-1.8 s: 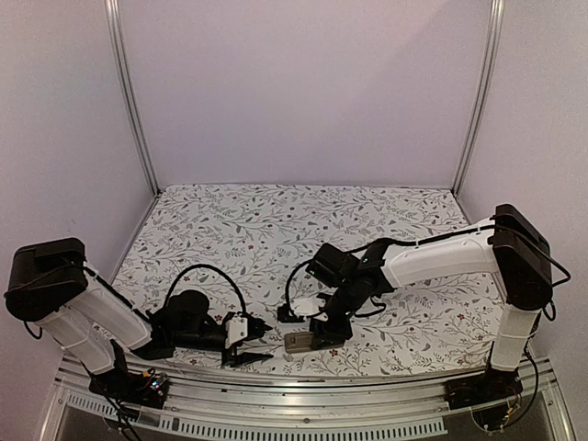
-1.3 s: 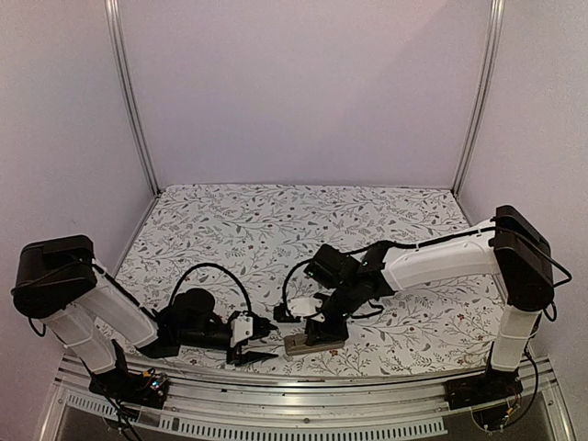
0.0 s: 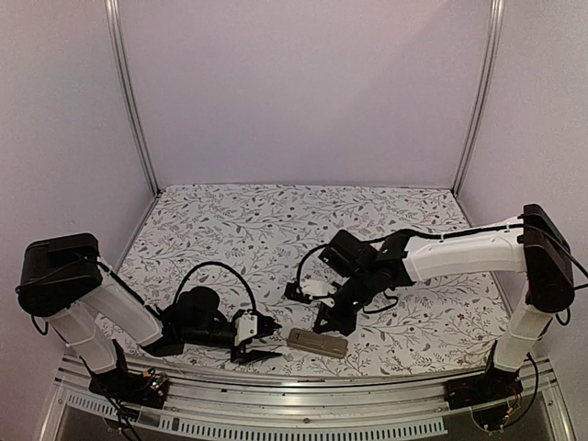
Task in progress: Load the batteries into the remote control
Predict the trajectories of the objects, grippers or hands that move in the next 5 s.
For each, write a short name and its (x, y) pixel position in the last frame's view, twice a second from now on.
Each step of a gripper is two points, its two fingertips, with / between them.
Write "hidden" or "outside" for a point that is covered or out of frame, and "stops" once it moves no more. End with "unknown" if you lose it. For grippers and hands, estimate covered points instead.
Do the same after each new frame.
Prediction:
grey battery cover: (311, 339) (311, 339) (311, 338) (312, 340) (304, 336) (307, 332) (307, 333) (307, 333) (262, 391) (242, 397) (242, 397)
robot's left gripper: (280, 328)/(281, 355) (280, 327)/(281, 354) (290, 322)/(290, 352) (295, 319)/(295, 348) (283, 323)/(283, 353) (277, 316)/(277, 345) (278, 313)/(278, 342) (278, 314)/(278, 343) (279, 315)/(278, 344) (272, 303)/(269, 332) (240, 376)/(226, 388)
robot's right gripper: (316, 331)/(316, 331) (312, 338)/(314, 332) (333, 360)/(340, 340) (324, 369)/(333, 346) (310, 355)/(320, 336) (309, 342)/(319, 323) (311, 344)/(319, 330) (314, 341)/(319, 332) (312, 337)/(315, 331) (305, 333)/(313, 319) (292, 328)/(302, 309)

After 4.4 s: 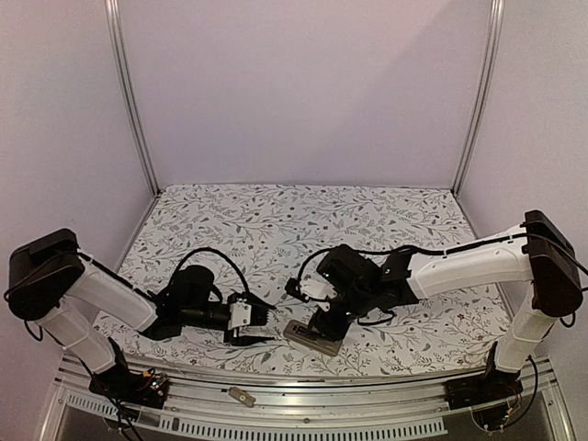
grey battery cover: (242, 397) (242, 397) (242, 397) (242, 397) (242, 397) (241, 371) (239, 337) (237, 303) (246, 258) (255, 222) (254, 219)
robot's left gripper: (274, 308)/(273, 337) (240, 374)/(222, 389) (236, 329)/(223, 356) (171, 250)/(186, 279) (171, 255)/(188, 281) (172, 256)/(188, 281) (172, 256)/(188, 281) (182, 245)/(194, 272) (233, 246)/(231, 274) (254, 235)/(253, 244) (256, 232)/(255, 234)
robot's right gripper: (308, 334)/(315, 323) (294, 325)/(304, 307) (278, 370)/(276, 343) (234, 384)/(223, 361) (230, 392)/(220, 374) (229, 392)/(224, 386) (227, 387)/(227, 387) (225, 320)/(225, 320) (262, 207)/(262, 207) (258, 205)/(258, 205) (253, 208)/(253, 208)

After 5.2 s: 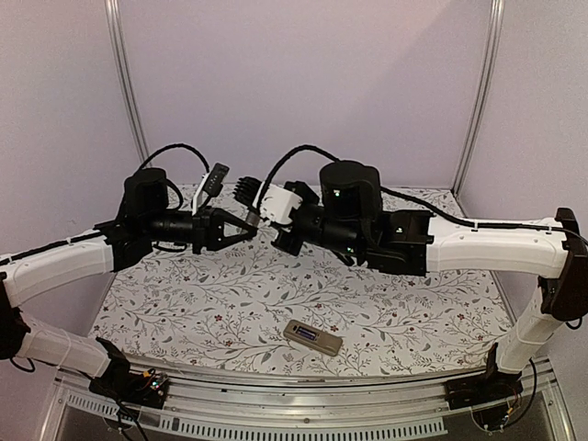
grey battery cover: (254, 219) (250, 233) (263, 246) (276, 256) (277, 241) (278, 231) (288, 214) (323, 172) (311, 158) (307, 160) (305, 162)
robot's left gripper: (256, 231)/(256, 232) (253, 244)/(253, 244) (270, 263)/(270, 264) (284, 267)/(284, 267) (283, 249)/(283, 249) (285, 240)/(284, 240) (275, 201)/(280, 242) (259, 190)/(269, 213) (294, 168)/(298, 182) (301, 170)/(302, 174) (301, 170)/(301, 170)
robot's right gripper: (251, 207)/(251, 207) (269, 251)/(272, 202) (283, 288)/(265, 238) (275, 276)/(262, 244) (275, 246)/(275, 224) (281, 230)/(281, 229) (291, 207)/(291, 206) (338, 168)/(338, 168) (321, 149)/(321, 149) (312, 156)/(312, 156) (308, 156)/(310, 157)

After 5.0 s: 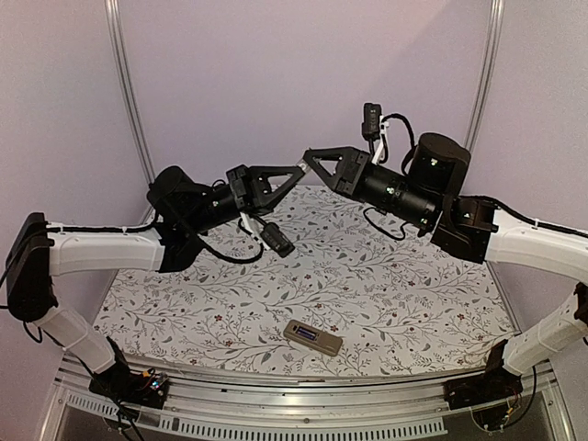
grey battery cover: (305, 163) (313, 160) (309, 137) (311, 143) (311, 145) (311, 150) (307, 162) (311, 162) (294, 231) (277, 233) (265, 238)
robot's left gripper: (301, 171)/(301, 171) (302, 177)/(302, 177) (301, 151)/(301, 152) (304, 158)/(304, 159) (307, 163)/(307, 163) (307, 164)/(307, 165) (290, 152)/(324, 184) (279, 185)/(299, 222) (245, 249)/(255, 263) (260, 249)/(269, 257) (268, 245)/(269, 245)
robot's right gripper: (306, 155)/(310, 158) (320, 179)/(321, 138) (323, 168)/(317, 137) (313, 135)/(307, 122) (307, 142)/(300, 130) (306, 145)/(302, 139) (302, 148)/(298, 142) (307, 144)/(313, 143) (285, 230)/(292, 227) (263, 231)/(270, 229) (255, 235)/(262, 234)

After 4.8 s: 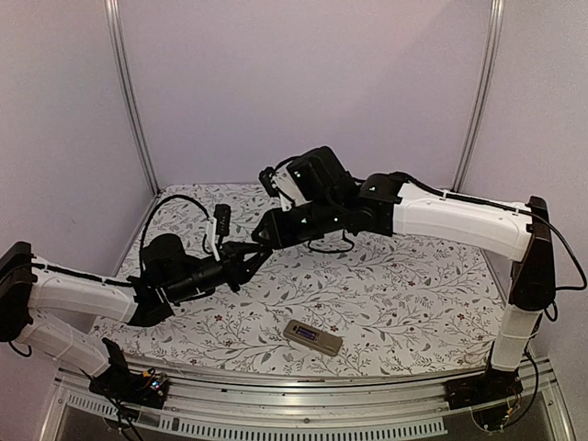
grey battery cover: (266, 239) (263, 235) (259, 224) (256, 212) (255, 210) (257, 213) (274, 221) (292, 271) (300, 312) (304, 328) (305, 330)
robot's left gripper: (267, 246)/(270, 248) (267, 241)/(268, 241) (260, 223)/(260, 224) (259, 220)/(259, 221) (259, 220)/(259, 220) (260, 221)/(260, 222) (252, 243)/(267, 261) (237, 270)/(252, 285) (233, 271)/(249, 285) stops
robot's right gripper: (255, 237)/(263, 235) (238, 234)/(271, 228) (262, 197)/(286, 192) (249, 206)/(271, 202) (250, 213)/(262, 210) (249, 211)/(257, 210) (267, 220)/(274, 217) (287, 304)/(292, 300) (292, 328)/(296, 322) (297, 334)/(301, 328) (299, 334)/(302, 327)

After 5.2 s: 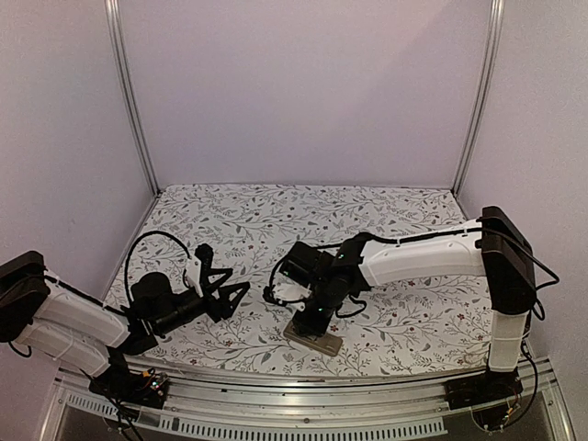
robot's left gripper: (231, 271)/(248, 283) (232, 271)/(248, 284) (232, 271)/(249, 284) (232, 271)/(249, 284) (232, 271)/(249, 284) (232, 271)/(249, 284) (232, 271)/(249, 284) (246, 285)/(256, 305) (270, 307)/(266, 329) (280, 313)/(275, 334) (287, 319)/(280, 341)

